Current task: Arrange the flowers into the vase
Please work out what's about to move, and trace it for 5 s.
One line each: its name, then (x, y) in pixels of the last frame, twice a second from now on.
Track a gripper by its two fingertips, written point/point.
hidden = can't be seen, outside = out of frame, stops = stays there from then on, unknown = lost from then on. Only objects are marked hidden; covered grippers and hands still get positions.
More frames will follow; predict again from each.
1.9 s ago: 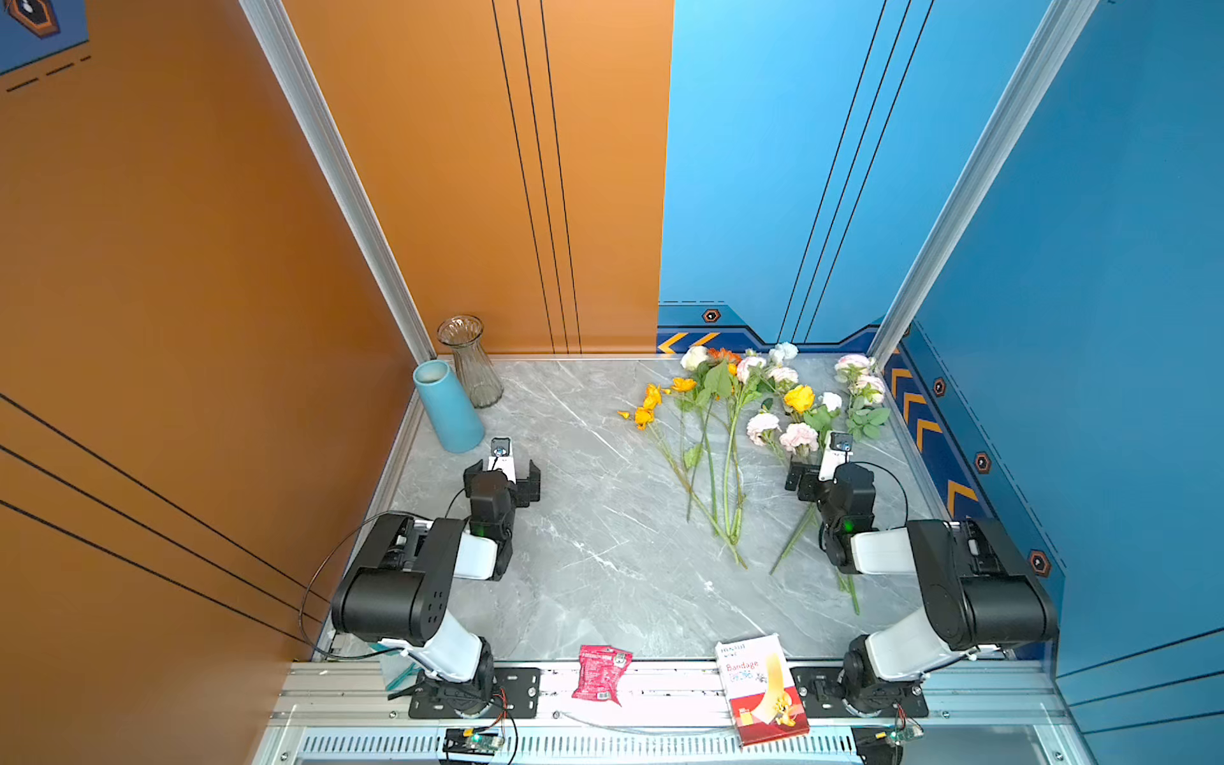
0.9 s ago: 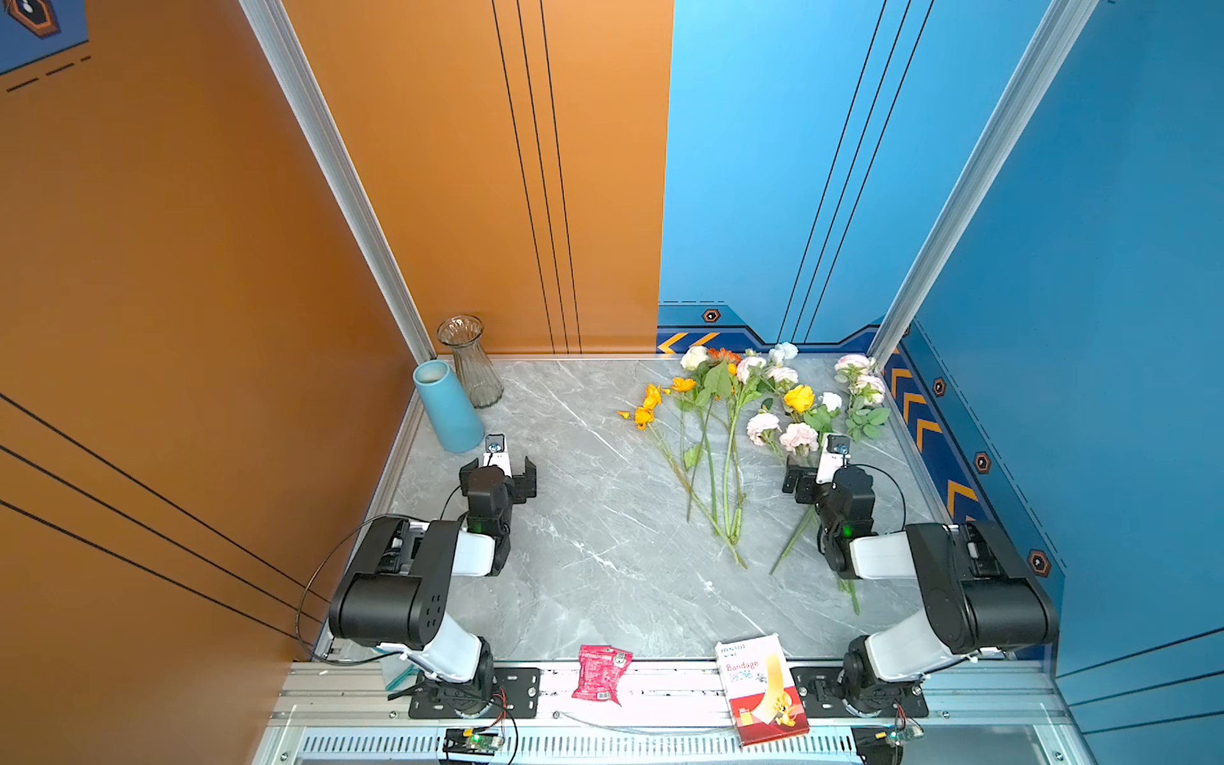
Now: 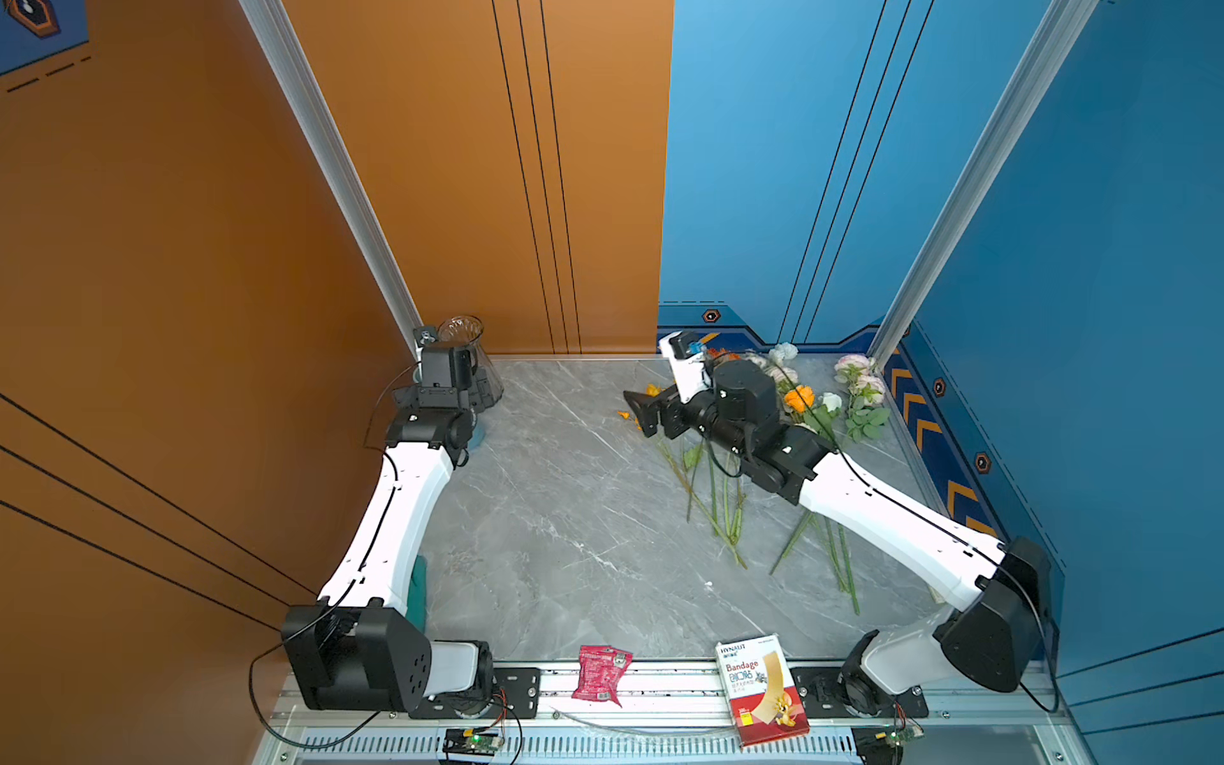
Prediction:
teal vase: (447, 405) (447, 405) (447, 405) (447, 405) (447, 405) (447, 405) (463, 418) (531, 427) (608, 471) (624, 482) (624, 482)
robot's left gripper: (412, 396)/(468, 381) (405, 390)/(458, 377) (405, 386)/(456, 374) (407, 386)/(456, 375) (415, 383)/(463, 374) (419, 382)/(457, 374) (428, 393)/(466, 385) (505, 390)/(545, 392) (597, 430)/(633, 448) (612, 446)/(647, 468) (616, 444)/(649, 468)
robot's right gripper: (626, 395)/(670, 368) (554, 498)/(587, 452) (563, 516)/(594, 472) (562, 519)/(593, 475) (562, 520)/(593, 477) (563, 524)/(593, 480) (583, 522)/(614, 481) (650, 496)/(686, 468) (685, 494)/(724, 474) (693, 495)/(732, 477) (695, 494)/(734, 476)

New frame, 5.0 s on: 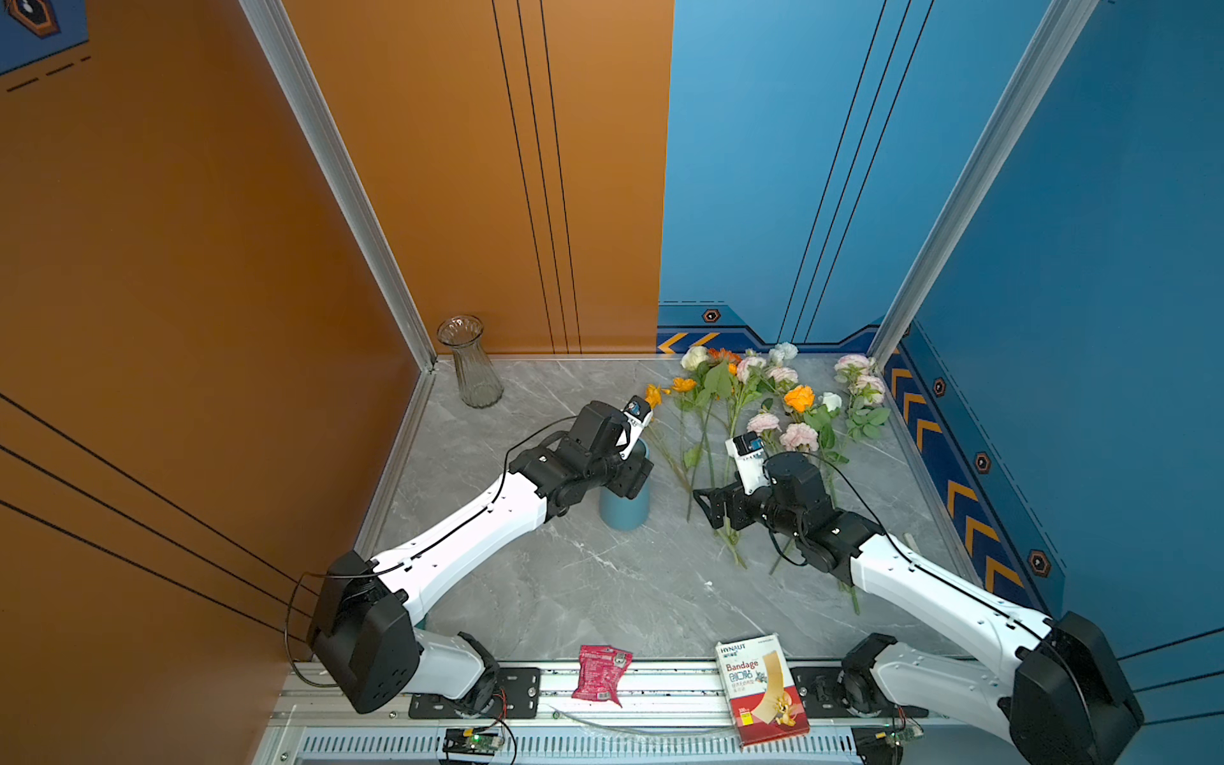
red-orange flower with leafy stem: (725, 423) (725, 423) (725, 423) (725, 423) (725, 423) (725, 423) (729, 403) (715, 354) (670, 281) (632, 270) (611, 316)
robot's left gripper: (616, 444)/(649, 468) (611, 442)/(652, 473) (610, 436)/(651, 469) (645, 393)/(678, 444) (634, 411)/(668, 458) (632, 406)/(668, 452) (628, 404)/(665, 449) (620, 402)/(657, 447) (596, 434)/(632, 485) (575, 450)/(611, 499) (569, 426)/(604, 468)
robot's right gripper: (695, 494)/(734, 476) (694, 495)/(733, 478) (699, 492)/(739, 477) (705, 455)/(736, 455) (697, 428)/(717, 432) (697, 421)/(712, 424) (710, 427)/(711, 427) (731, 401)/(733, 401) (673, 346)/(675, 345) (623, 333)/(624, 331) (612, 376)/(614, 375)

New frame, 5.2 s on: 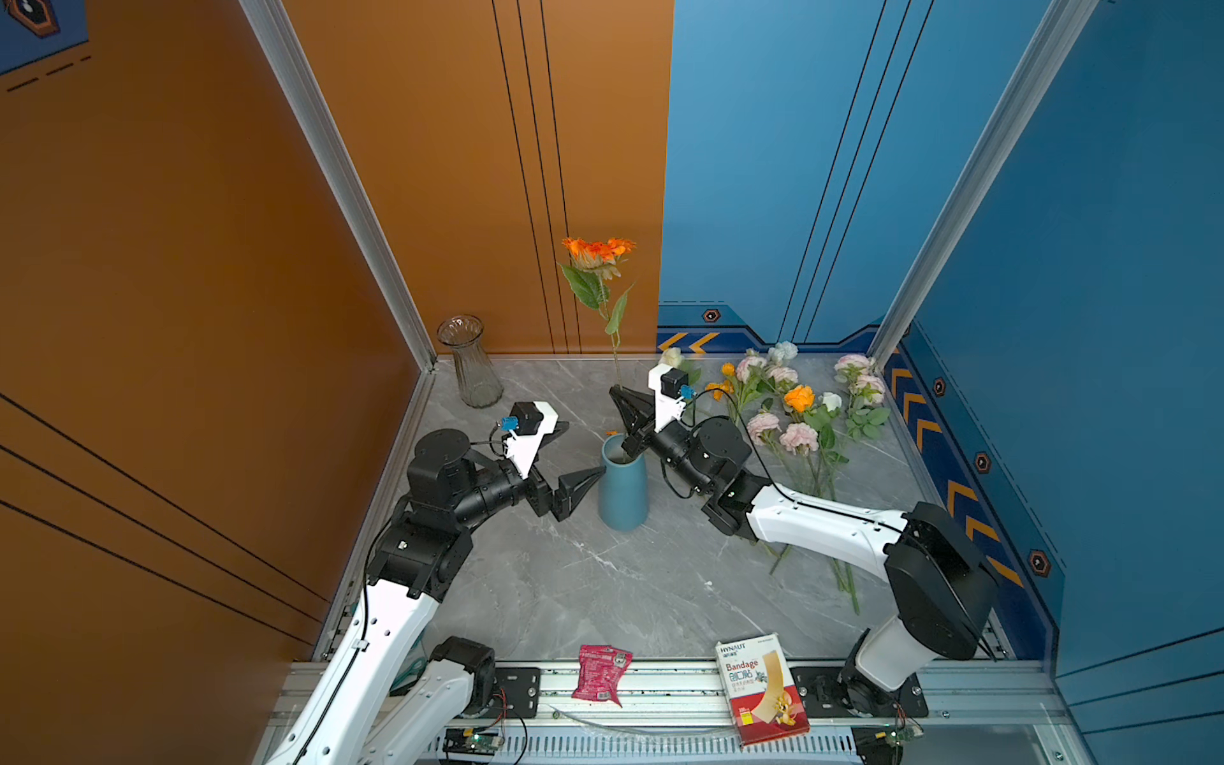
red-orange flower with leafy stem: (606, 339) (604, 351) (602, 364) (600, 377) stops
yellow-orange poppy spray: (687, 457) (687, 457) (687, 457) (687, 457) (687, 457) (687, 457) (687, 457) (687, 440) (687, 413) (700, 365) (728, 288)
robot's left gripper: (568, 426)/(603, 468) (569, 424)/(603, 465) (574, 426)/(607, 467) (598, 438)/(630, 478) (649, 466)/(670, 519) (643, 476)/(663, 532) (642, 475)/(663, 531) (641, 472)/(662, 529) (634, 464)/(657, 522) (612, 445)/(642, 501) (577, 422)/(615, 470)
robot's right gripper: (613, 389)/(614, 388) (607, 415)/(612, 412) (615, 430)/(627, 422) (686, 419)/(706, 412) (704, 494)/(720, 485) (704, 511)/(718, 502) (709, 512)/(718, 506) (711, 510)/(713, 509) (703, 483)/(705, 482) (712, 434)/(714, 433) (703, 366)/(705, 366)

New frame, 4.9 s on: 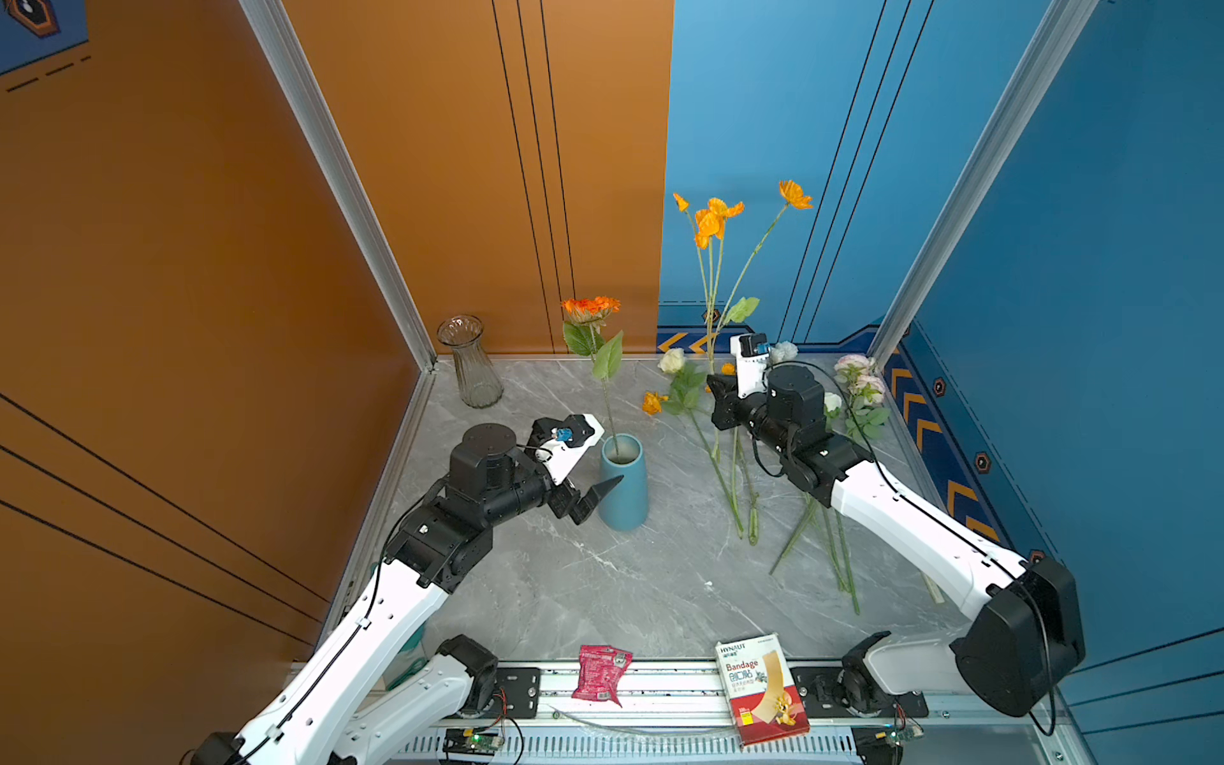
yellow-orange poppy spray: (727, 304) (732, 222) (673, 298) (657, 337) (652, 358) (656, 372) (665, 393) (672, 395) (687, 412) (692, 419) (692, 421)
robot's left gripper: (583, 428)/(620, 477) (560, 410)/(601, 453) (555, 402)/(596, 443) (557, 402)/(596, 441) (570, 406)/(606, 443) (574, 407)/(609, 445) (574, 407)/(610, 445) (575, 408)/(610, 446) (576, 408)/(611, 447) (587, 418)/(620, 458) (595, 428)/(627, 469)
robot's right gripper: (709, 379)/(711, 378) (667, 330)/(670, 329) (623, 388)/(625, 387) (612, 430)/(614, 429) (619, 437)/(621, 436) (617, 443)/(622, 440) (612, 450)/(629, 439) (602, 453)/(644, 429) (613, 471)/(658, 442) (624, 504)/(664, 471) (668, 555)/(705, 522)

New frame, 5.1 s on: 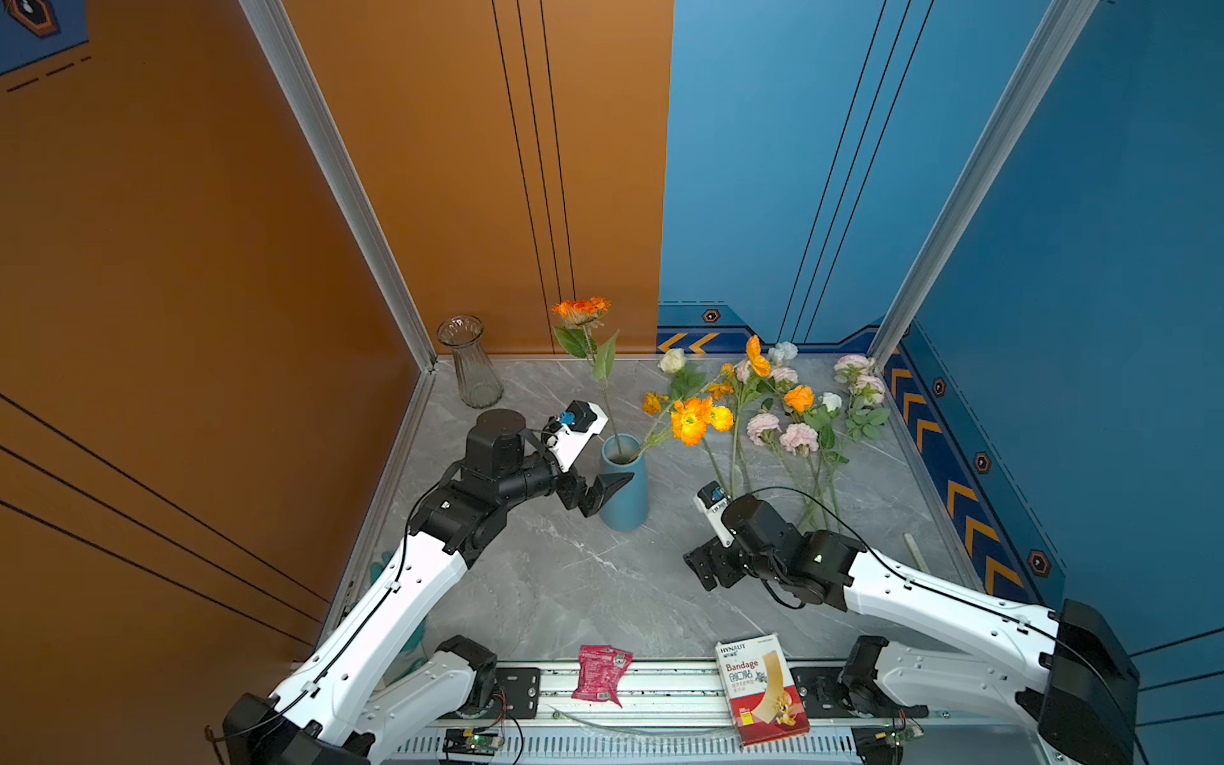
cream rose with leafy stem: (698, 425) (698, 425) (698, 425) (698, 425) (698, 430) (706, 436) (734, 408) (798, 351) (798, 349) (632, 360) (535, 290)
robot's left gripper: (600, 432)/(632, 476) (627, 469)/(649, 521) (630, 473)/(651, 527) (629, 472)/(650, 526) (629, 472)/(650, 526) (619, 463)/(642, 517) (613, 458)/(638, 514) (590, 458)/(622, 515) (570, 473)/(606, 524) (563, 463)/(602, 510) (562, 461)/(600, 508)
robot's right gripper: (687, 558)/(724, 531) (713, 475)/(733, 472) (701, 439)/(715, 437) (694, 442)/(706, 438) (699, 441)/(700, 441) (707, 451)/(708, 451) (727, 440)/(728, 440) (788, 388)/(790, 388) (784, 429)/(785, 428) (653, 452)/(654, 450) (561, 377)/(562, 375)

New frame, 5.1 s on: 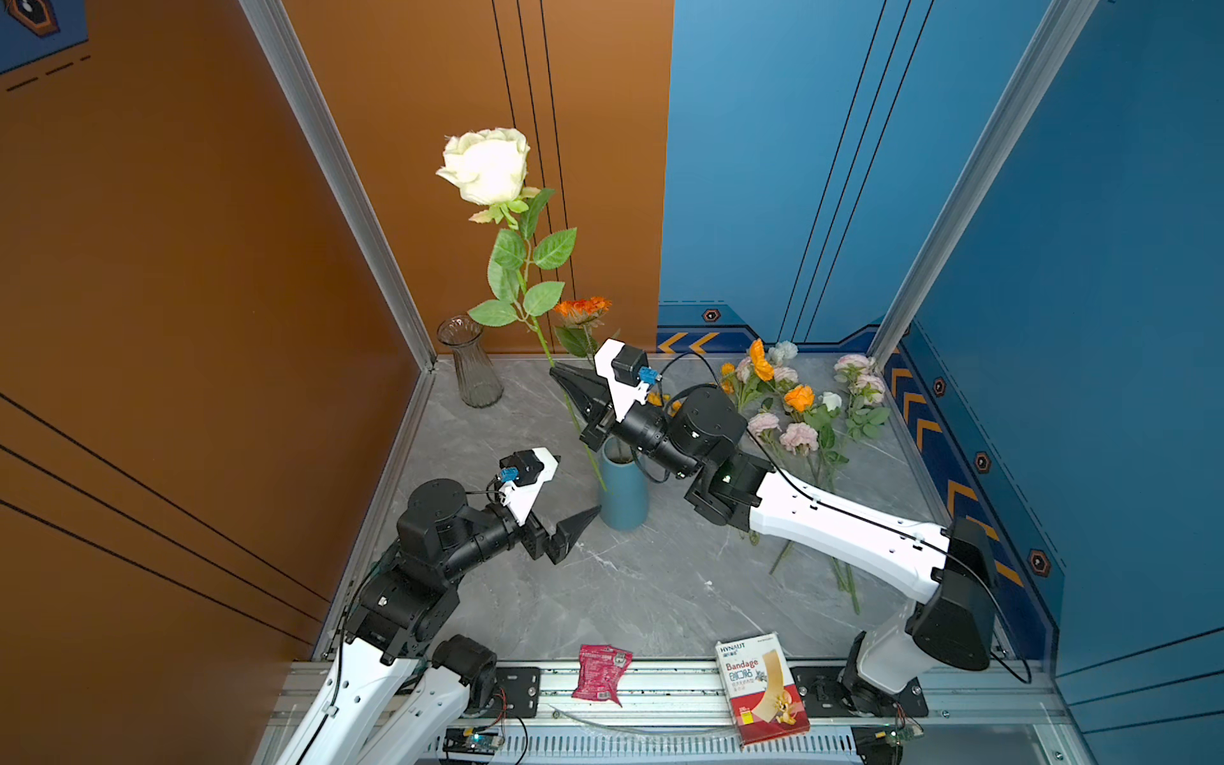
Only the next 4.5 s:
yellow-orange poppy spray: (692, 421) (692, 413) (685, 405) (678, 397) (677, 397) (680, 401) (683, 405) (687, 412) (691, 418) (693, 422)
cream rose with leafy stem: (522, 281) (534, 260) (538, 293) (541, 325) (547, 354) (554, 379) (560, 404) stops
robot's left gripper: (561, 460)/(600, 507) (558, 455)/(596, 500) (559, 453)/(595, 497) (559, 453)/(595, 497) (558, 453)/(594, 496) (558, 452)/(594, 495) (560, 451)/(596, 492) (579, 456)/(611, 496) (596, 473)/(626, 516) (615, 473)/(643, 524)
robot's right gripper: (554, 369)/(556, 367) (556, 341)/(557, 339) (560, 345)/(562, 344) (567, 382)/(568, 380) (579, 414)/(580, 412) (589, 433)/(597, 427) (599, 437)/(634, 412) (616, 489)/(647, 450) (672, 554)/(696, 526) (745, 504)/(765, 505)

